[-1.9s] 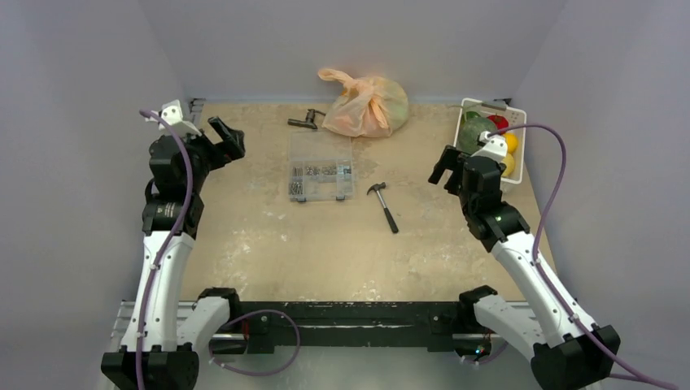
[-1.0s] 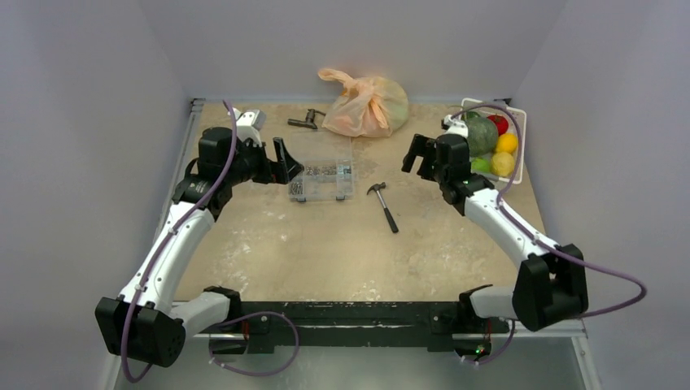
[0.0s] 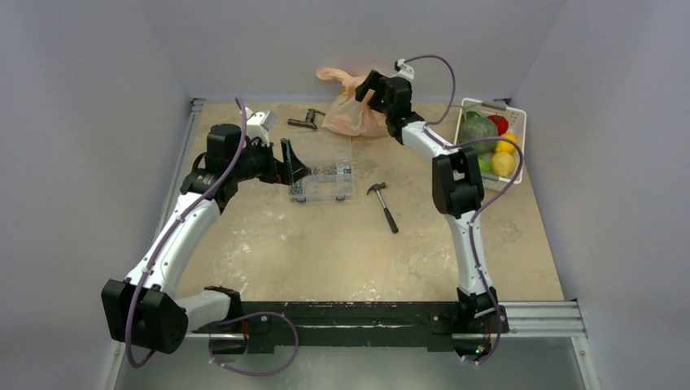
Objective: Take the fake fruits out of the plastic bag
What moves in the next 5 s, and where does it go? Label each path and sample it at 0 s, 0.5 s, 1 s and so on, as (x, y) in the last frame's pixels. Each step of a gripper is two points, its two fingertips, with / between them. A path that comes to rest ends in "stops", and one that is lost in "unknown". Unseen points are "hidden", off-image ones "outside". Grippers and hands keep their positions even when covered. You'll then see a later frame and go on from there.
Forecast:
translucent orange plastic bag: (364, 107) (364, 111) (386, 141) (370, 197) (340, 249) (331, 262) (330, 267) (327, 270) (330, 258) (336, 248) (339, 242)
robot's left gripper: (286, 167)/(309, 171) (287, 166)/(310, 170) (287, 166)/(310, 170) (295, 170)/(317, 177) (297, 173)/(319, 183) (314, 188)/(331, 202) (306, 183)/(327, 198) (305, 180)/(326, 197) (308, 182)/(329, 199) (327, 204)/(340, 218) (326, 206)/(343, 221)
robot's right gripper: (356, 87)/(376, 96) (379, 102)/(379, 102) (411, 109)/(411, 109) (374, 173)/(374, 173) (342, 221)/(342, 221) (323, 243)/(335, 232) (330, 235)/(339, 223) (342, 234)/(354, 219) (338, 223)/(338, 223) (358, 200)/(358, 200) (359, 202)/(359, 202)

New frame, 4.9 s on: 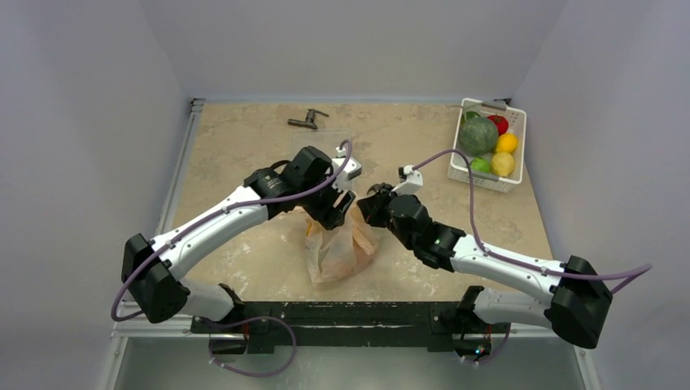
orange-red fake fruit: (337, 265) (345, 259) (350, 254) (350, 253) (348, 254) stops
robot's left gripper: (327, 207)/(342, 222) (327, 207)/(328, 208) (317, 201)/(317, 201) (316, 201)/(316, 201) (317, 200)/(317, 200) (312, 194)/(324, 205) (322, 189)/(340, 209) (334, 199)/(334, 199) (321, 189)/(321, 189) stops
robot's right gripper: (358, 201)/(358, 201) (363, 203)/(363, 203) (391, 208)/(391, 208) (352, 205)/(369, 194) (365, 198)/(365, 198) (375, 206)/(375, 206) (365, 214)/(365, 214) (365, 215)/(365, 215) (381, 217)/(383, 216) (347, 202)/(369, 187) (336, 206)/(355, 191)

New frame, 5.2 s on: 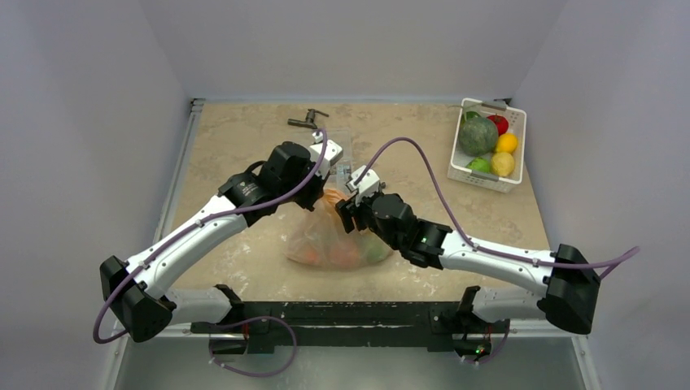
translucent orange plastic bag: (340, 235) (338, 232) (335, 229) (334, 234) (333, 234) (326, 235) (324, 238) (323, 240) (323, 240) (322, 240) (316, 229)
green fake lime: (374, 251) (373, 249) (369, 247) (367, 250) (364, 250) (353, 253) (349, 257) (348, 258) (348, 259) (348, 260) (344, 252)
orange-red fake fruit: (344, 255) (343, 254) (340, 253) (336, 256) (335, 257) (325, 262) (321, 264) (320, 264) (320, 265) (320, 265) (315, 263)
robot's left gripper: (322, 193)/(322, 193) (318, 190)/(318, 190) (313, 191)/(313, 191) (317, 184)/(336, 203) (335, 204)/(338, 208) (311, 189)/(311, 189) (319, 193)/(319, 193) (315, 190)/(323, 198) (319, 184)/(335, 201) (328, 191)/(328, 191) (261, 171)/(261, 171)
robot's right gripper: (336, 206)/(353, 193) (363, 201)/(363, 201) (378, 209)/(378, 209) (377, 210)/(377, 210) (379, 209)/(379, 209) (384, 210)/(387, 210) (365, 173)/(396, 171) (364, 185)/(364, 185) (364, 181)/(364, 181) (363, 183)/(363, 183) (367, 152)/(367, 152)

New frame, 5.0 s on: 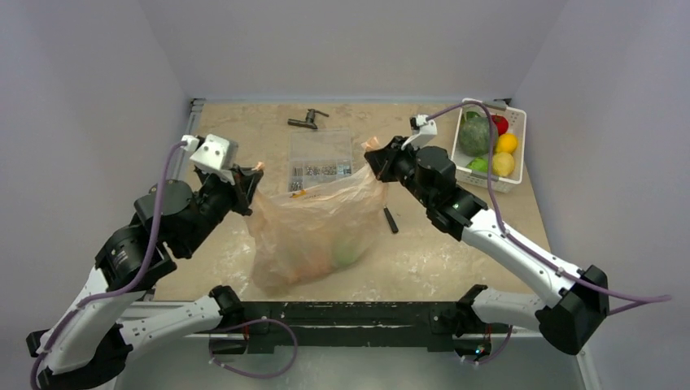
translucent orange plastic bag: (316, 228) (330, 216) (334, 224) (337, 223) (336, 225) (336, 228) (334, 227) (327, 225) (329, 220) (331, 228) (336, 228)
dark fake grapes: hidden hidden hidden hidden (332, 235) (337, 230) (340, 226) (340, 219) hidden hidden hidden
robot's left gripper: (262, 171)/(262, 171) (289, 203)/(289, 203) (305, 214)/(305, 214) (309, 215)/(309, 215) (314, 218)/(314, 218) (302, 208)/(322, 223) (301, 192)/(325, 201) (290, 202)/(290, 202) (266, 204)/(266, 204) (281, 210)/(281, 210) (284, 211)/(284, 211)
robot's right gripper: (367, 152)/(367, 152) (328, 116)/(328, 116) (336, 131)/(368, 127) (356, 156)/(391, 156) (334, 201)/(361, 200) (344, 218)/(344, 218) (345, 212)/(345, 212) (353, 204)/(353, 204) (374, 171)/(378, 170) (348, 202)/(373, 178) (311, 248)/(323, 211)

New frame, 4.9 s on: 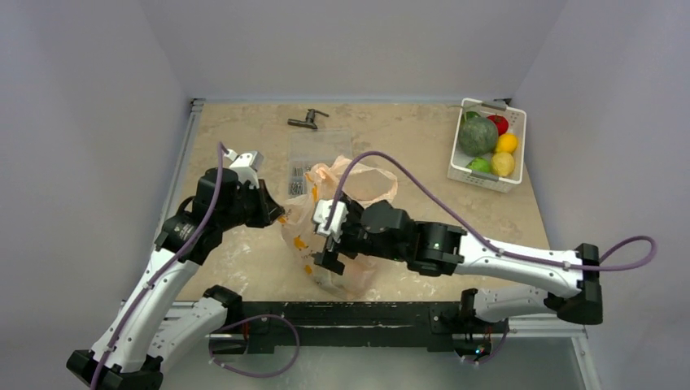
translucent orange plastic bag: (335, 228) (337, 227) (329, 224) (326, 221) (328, 234) (332, 240) (339, 248) stops
yellow fake pear: hidden (316, 221) (318, 225) (314, 225) (313, 230) (314, 234) hidden hidden hidden (319, 248) (317, 246)
orange-red fake fruit: hidden hidden hidden hidden hidden (347, 235) (354, 243) stops
dark fake grapes: hidden hidden (334, 232) (332, 231) (334, 235) (335, 237) (338, 252) hidden (333, 254) hidden hidden
robot's left gripper: (283, 210)/(283, 210) (282, 212)/(282, 212) (267, 215)/(285, 215) (281, 247)/(307, 244) (294, 250)/(294, 250) (300, 258)/(300, 258) (302, 268)/(302, 268) stops
robot's right gripper: (312, 251)/(324, 213) (329, 267)/(333, 253) (328, 294)/(328, 294) (323, 284)/(323, 284) (329, 301)/(331, 295) (330, 291)/(335, 281) (353, 279)/(354, 279) (351, 283)/(351, 283) (341, 272)/(352, 266) (330, 260)/(350, 251) (313, 256)/(330, 246)

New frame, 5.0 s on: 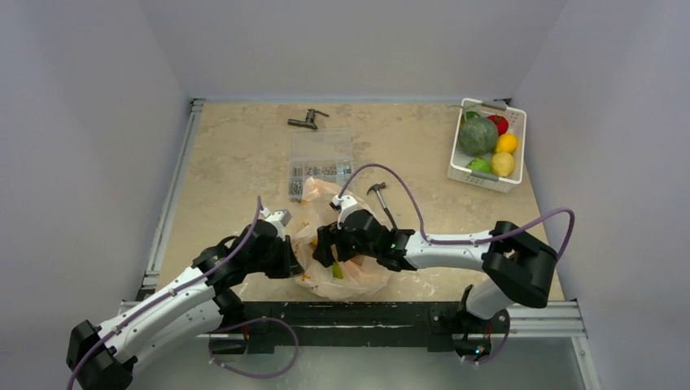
green fake lime: (337, 269) hidden hidden hidden hidden (334, 269) hidden hidden hidden (315, 247) (308, 251)
yellow fake pear: (317, 246) (316, 244) (318, 246) (320, 251) hidden hidden hidden hidden hidden (317, 237) (311, 228)
dark fake grapes: hidden hidden hidden hidden hidden (340, 252) hidden hidden hidden (329, 236) (329, 234)
robot's left gripper: (303, 270)/(303, 270) (300, 269)/(300, 269) (292, 272)/(308, 268) (304, 277)/(304, 277) (309, 284)/(309, 284) (315, 287)/(315, 287) (312, 281)/(312, 281) (312, 281)/(312, 281) (310, 280)/(310, 280) (309, 270)/(309, 270) (304, 258)/(304, 258)
robot's right gripper: (313, 256)/(332, 245) (310, 270)/(311, 269) (307, 287)/(310, 283) (310, 284)/(317, 277) (325, 269)/(334, 263) (342, 271)/(350, 267) (330, 270)/(350, 251) (324, 274)/(335, 259) (326, 273)/(335, 260) (311, 249)/(324, 237) (305, 263)/(313, 250)

